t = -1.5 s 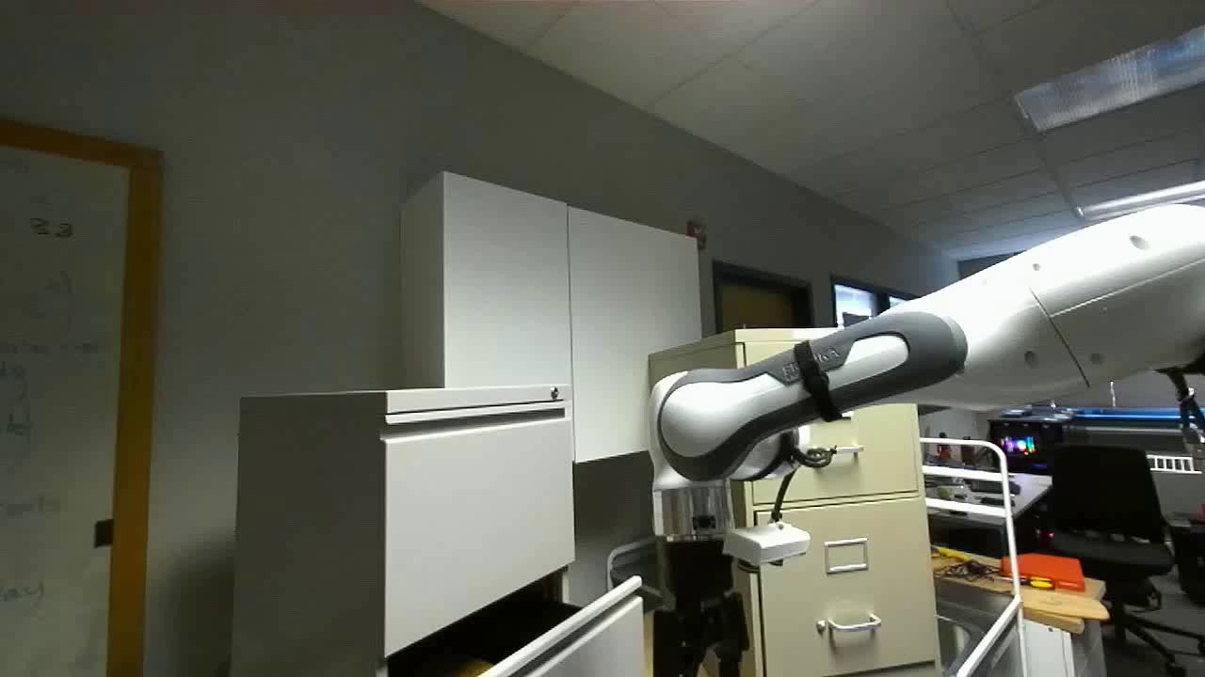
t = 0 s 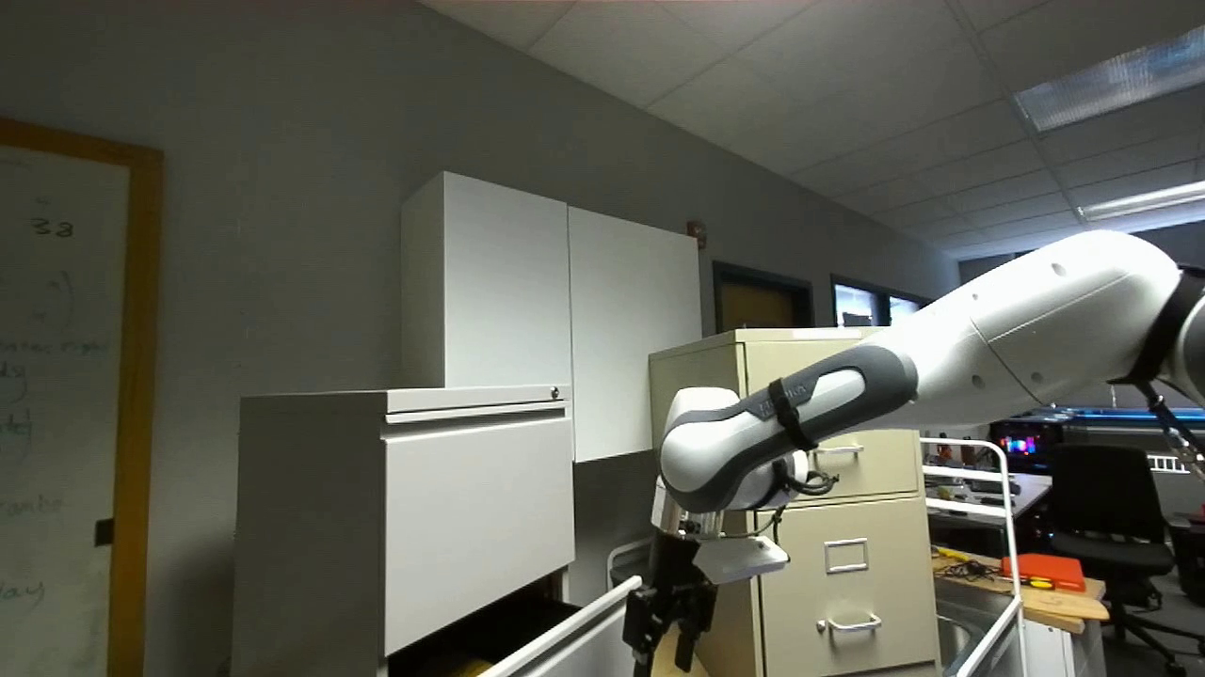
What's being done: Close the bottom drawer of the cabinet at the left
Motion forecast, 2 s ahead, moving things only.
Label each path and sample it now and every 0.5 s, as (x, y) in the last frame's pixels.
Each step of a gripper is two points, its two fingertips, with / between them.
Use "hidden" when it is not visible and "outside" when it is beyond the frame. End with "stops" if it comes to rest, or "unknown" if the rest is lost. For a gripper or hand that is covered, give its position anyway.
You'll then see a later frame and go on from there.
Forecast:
white cabinet drawer: (533, 643) (533, 643) (525, 646) (510, 648) (501, 647)
gripper: (683, 663)/(645, 675) (650, 656)/(637, 656) (599, 627)/(599, 627) (573, 628)/(573, 628) (540, 621)/(540, 621)

